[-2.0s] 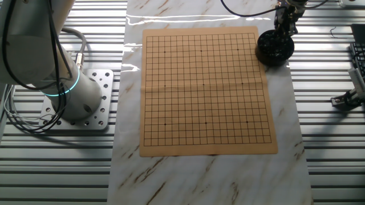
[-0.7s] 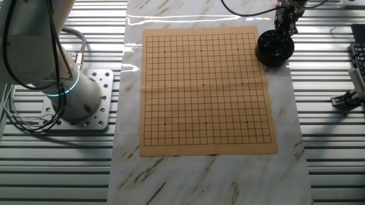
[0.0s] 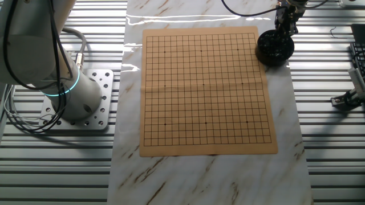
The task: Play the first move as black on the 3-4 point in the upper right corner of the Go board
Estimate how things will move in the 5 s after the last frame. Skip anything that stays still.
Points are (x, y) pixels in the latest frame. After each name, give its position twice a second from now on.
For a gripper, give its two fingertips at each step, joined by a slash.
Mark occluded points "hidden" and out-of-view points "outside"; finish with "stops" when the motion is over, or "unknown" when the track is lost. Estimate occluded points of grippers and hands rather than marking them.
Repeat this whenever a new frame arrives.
gripper: (277, 38)/(278, 42) (277, 38)/(278, 42) (277, 38)/(278, 42) (277, 40)/(277, 41) (277, 41)/(277, 41) (278, 39)/(278, 39) (279, 38)/(279, 38) (281, 36)/(282, 40) (281, 37)/(283, 41) (283, 38)/(284, 43) (284, 41)/(284, 41)

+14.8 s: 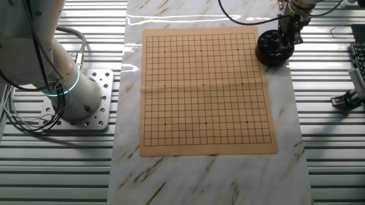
black Go stone: (281, 48) (281, 48) (281, 48) (281, 48) (281, 48) (282, 48) (282, 47) (282, 48) (280, 50) (278, 55) (276, 59)
gripper: (281, 48)/(281, 49) (281, 48)/(281, 49) (281, 48)/(281, 49) (281, 48)/(281, 49) (280, 48)/(281, 49) (281, 48)/(281, 49) (280, 48)/(281, 49) (281, 48)/(281, 49) (280, 49)/(281, 50) (277, 54)/(278, 55) (276, 58)/(276, 59)

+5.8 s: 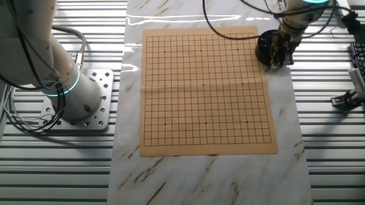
black Go stone: (273, 67) (272, 73) (272, 81) (271, 88) (268, 92) (264, 94) (262, 94) stops
gripper: (273, 68)/(273, 69) (272, 75)/(273, 76) (272, 83)/(272, 84) (270, 90)/(271, 91) (268, 94)/(268, 95) (265, 95)/(265, 96) stops

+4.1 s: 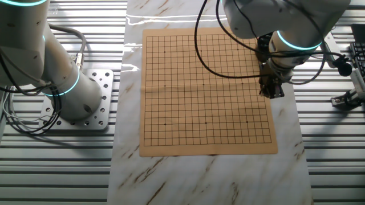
black Go stone: (262, 94) (261, 94) (261, 95) (259, 99) (258, 102) (258, 109) (258, 112) (257, 116) (255, 119) (254, 122) (252, 124)
gripper: (263, 94)/(263, 95) (263, 95)/(263, 95) (263, 95)/(263, 96) (263, 95)/(263, 96) (259, 103)/(259, 104) (259, 109)/(259, 110) (259, 113)/(259, 114) (258, 116)/(258, 117) (256, 119)/(256, 120) (255, 122)/(255, 123) (253, 125)/(253, 126)

